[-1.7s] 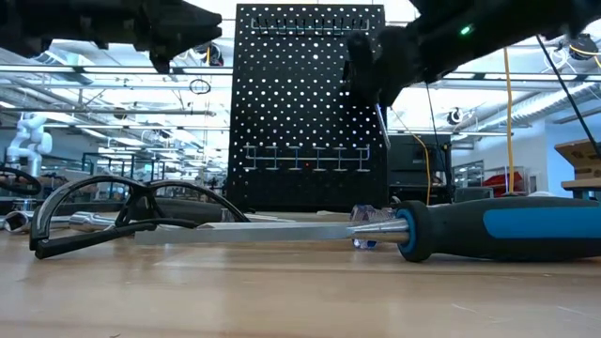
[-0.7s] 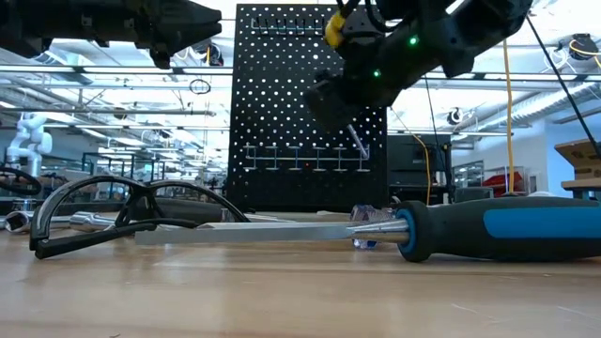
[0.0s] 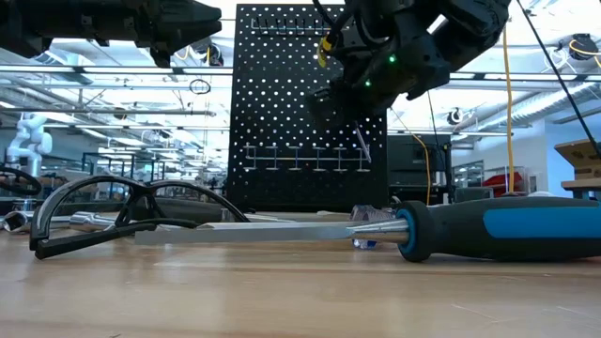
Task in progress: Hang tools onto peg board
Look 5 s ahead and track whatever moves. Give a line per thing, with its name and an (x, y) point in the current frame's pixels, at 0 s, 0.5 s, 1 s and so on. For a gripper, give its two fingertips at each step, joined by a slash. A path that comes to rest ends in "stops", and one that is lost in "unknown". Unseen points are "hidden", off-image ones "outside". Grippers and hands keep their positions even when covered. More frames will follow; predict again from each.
small black-handled screwdriver: (352, 118) (353, 117) (352, 117) (324, 122) (363, 138) (425, 126) (405, 122) (385, 119) (377, 118) (368, 117) (364, 116)
black plastic bin: (375, 84) (376, 84) (376, 84) (371, 87) (371, 87) (371, 87) (369, 86) (368, 84) (364, 73) (361, 61) (358, 55)
robot's left gripper: (222, 24)/(221, 15) (222, 24)/(221, 15) (222, 36)/(222, 28) (221, 39)/(222, 31) (221, 47)/(221, 40) (222, 37)/(222, 28) (222, 37)/(222, 28) (221, 39)/(222, 30) stops
robot's right gripper: (343, 112)/(348, 110) (342, 109)/(348, 107) (342, 110)/(347, 108) (304, 114)/(309, 112) (390, 146)/(394, 147) (420, 120)/(423, 126) (402, 116)/(404, 120) (382, 111)/(385, 116) (379, 127)/(382, 131) (366, 116)/(369, 120) (360, 109)/(363, 113)

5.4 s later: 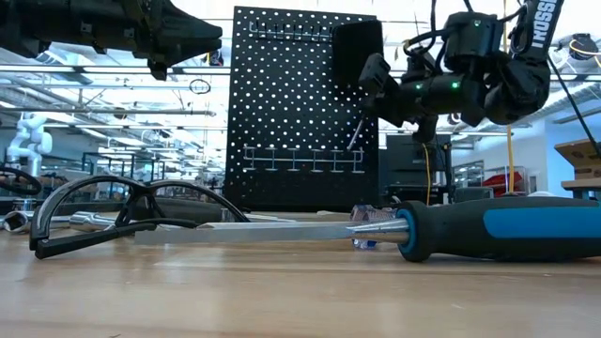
small black-handled screwdriver: (365, 115) (369, 114) (373, 114) (374, 115) (374, 123) (374, 129) (375, 129) (371, 141) stops
black plastic bin: (358, 54) (358, 55) (359, 56) (359, 57) (362, 58) (369, 59) (371, 60) (379, 73) (380, 78) (380, 81) (380, 88)
robot's right gripper: (362, 103)/(365, 106) (366, 105)/(370, 108) (370, 103)/(374, 106) (369, 109)/(373, 112) (367, 118)/(371, 120) (366, 123)/(371, 124) (366, 125)/(371, 126) (363, 133)/(375, 135) (361, 141)/(373, 142) stops

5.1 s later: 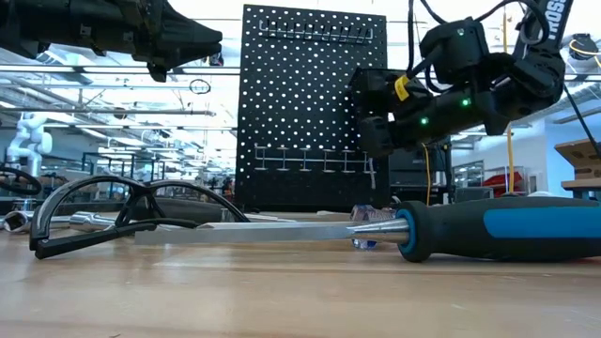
robot's left gripper: (221, 46)/(221, 38) (221, 47)/(221, 39) (221, 50)/(221, 42) (221, 37)/(220, 27) (221, 34)/(218, 23) (220, 43)/(217, 33) (219, 47)/(215, 38) (222, 35)/(217, 24) (205, 63)/(201, 53) (190, 129)/(186, 124) (192, 156)/(187, 156)
robot's right gripper: (360, 147)/(371, 144) (359, 145)/(371, 142) (371, 58)/(379, 67) outside (396, 33)/(395, 61) (426, 53)/(429, 86) (454, 71)/(460, 105) (426, 51)/(434, 88) (389, 50)/(395, 75) (411, 34)/(406, 61) (422, 98)/(418, 114)

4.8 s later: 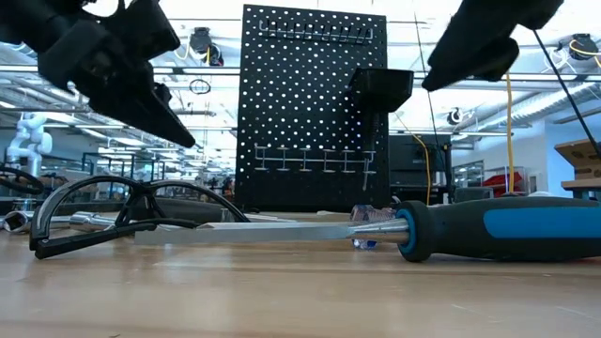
black-handled chisel: (210, 212) (210, 212) (210, 212) (210, 212) (210, 212) (211, 212) (213, 212) (233, 158) (253, 104) (272, 59) (284, 55)
robot's left gripper: (194, 145)/(189, 144) (190, 162)/(184, 163) (191, 162)/(183, 165) (184, 182)/(174, 188) (177, 214)/(164, 225) (175, 217)/(163, 229) (172, 219)/(164, 227) (193, 139)/(184, 145) (205, 82)/(192, 83) (221, 63)/(207, 63) (226, 64)/(213, 65)
robot's right gripper: (428, 72)/(424, 91) (413, 136)/(408, 145) (398, 138)/(392, 145) (388, 132)/(383, 140) (387, 130)/(382, 138) (387, 130)/(382, 138) (387, 130)/(382, 138) (342, 82)/(342, 90) (327, 8)/(326, 25) (311, 41)/(314, 59) (305, 76)/(308, 86)

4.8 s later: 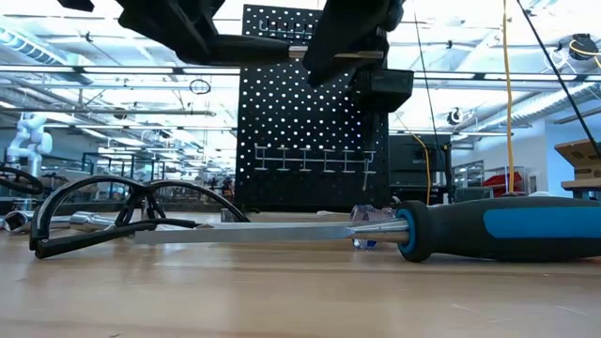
black-handled chisel: (283, 52) (285, 60) (295, 79) (317, 27) hidden hidden hidden hidden (337, 5) (324, 5) (312, 8)
robot's left gripper: (226, 63)/(213, 64) (233, 61)/(219, 62) (210, 68)/(195, 66) (186, 48)/(174, 35) outside outside outside outside outside outside (309, 7)/outside
robot's right gripper: (308, 68)/(311, 83) (307, 84)/(308, 85) (328, 103)/(328, 103) (336, 61)/(336, 63) outside outside outside outside outside outside (352, 13)/(355, 21)

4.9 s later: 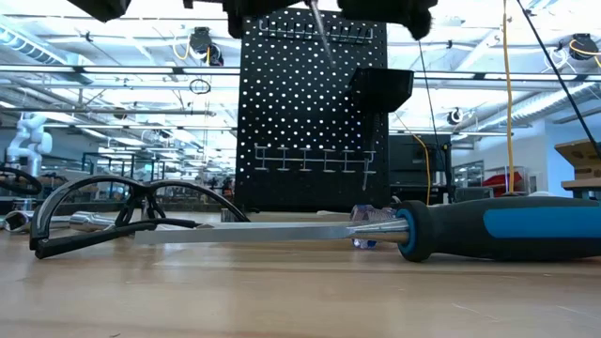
black-handled chisel: (314, 5) (306, 20) (309, 17) (315, 10) (319, 5) (324, 5) (340, 13) (338, 55) (338, 76) (324, 93) (301, 107)
robot's left gripper: outside (311, 17)/(315, 10) (313, 14)/(316, 6) outside outside (318, 3)/outside (290, 33)/(296, 22) (245, 70)/(254, 62) (243, 83)/(248, 72) (229, 63)/(228, 45) (226, 57)/(226, 41)
robot's right gripper: (341, 5)/(344, 14) (335, 6)/(340, 15) outside outside outside outside outside (318, 33)/(329, 35) (332, 55)/(342, 57) (319, 66)/(328, 66) (290, 85)/(301, 83)

